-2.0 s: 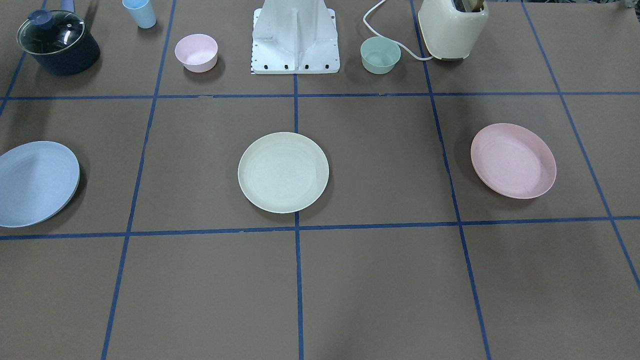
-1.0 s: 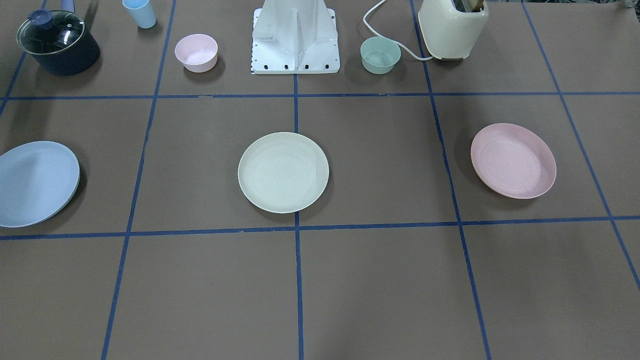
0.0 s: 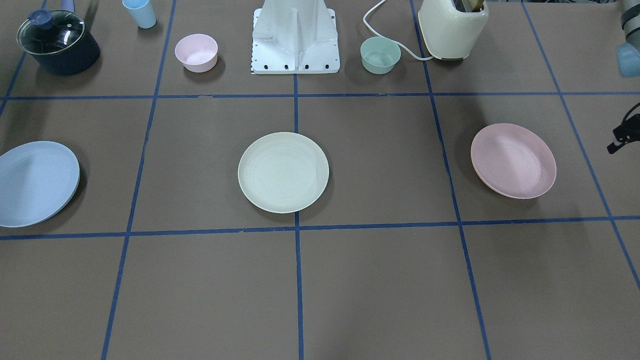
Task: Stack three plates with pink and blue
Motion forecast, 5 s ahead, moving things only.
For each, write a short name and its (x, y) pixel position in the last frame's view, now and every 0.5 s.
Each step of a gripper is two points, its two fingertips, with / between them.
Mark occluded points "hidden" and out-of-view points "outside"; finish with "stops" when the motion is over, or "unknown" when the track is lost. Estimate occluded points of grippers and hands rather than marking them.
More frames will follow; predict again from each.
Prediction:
pink plate: (513, 161) (513, 161) (513, 161) (513, 160) (512, 159) (505, 161) (484, 162) (421, 160) (367, 160) (345, 168) (324, 175)
robot's left gripper: outside/(609, 152) (585, 150)/(558, 146) (563, 155)/(541, 153) (555, 160)/(543, 159) (548, 159)/(547, 159) (546, 151)/(545, 151) (535, 163)/(534, 163) (474, 153)/(473, 153) (408, 148)/(407, 148) (385, 158)/(384, 158) (367, 163)/(366, 163)
robot's right gripper: outside outside outside outside outside outside outside outside outside stops

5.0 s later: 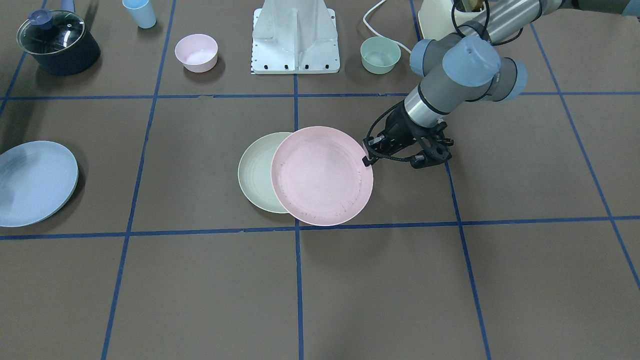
pink plate: (322, 176) (302, 175) (287, 174) (285, 171) (284, 170) (283, 170) (283, 170) (283, 170) (283, 170) (283, 170) hidden
blue plate: (31, 184) (37, 180) (42, 178) (41, 180) (43, 184) (47, 188) (118, 192) (189, 191) (235, 181) (277, 173) (281, 171)
robot's left gripper: (365, 164)/(364, 164) (348, 167)/(347, 167) (328, 162)/(327, 163) (326, 160)/(325, 160) (327, 154)/(318, 156) (348, 144)/(320, 145) (384, 150)/(352, 147) (435, 162)/(402, 160) (478, 170)/(443, 170) (488, 173)/(451, 170) (491, 175)/(454, 172)
robot's right gripper: outside (0, 177)/outside outside outside outside outside (59, 190)/(58, 190) (159, 187)/(157, 187) (217, 174)/(215, 174) (235, 166)/(233, 166) (241, 157)/(240, 157)

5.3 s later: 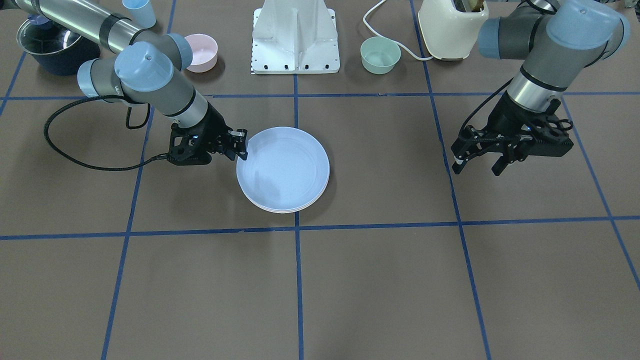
robot's left gripper: (493, 174)/(456, 172) (518, 175)/(479, 171) (624, 172)/(576, 167) outside outside outside outside outside outside outside outside
robot's right gripper: (245, 157)/(235, 157) (218, 161)/(187, 160) (119, 157)/(77, 160) outside outside outside outside outside outside outside outside

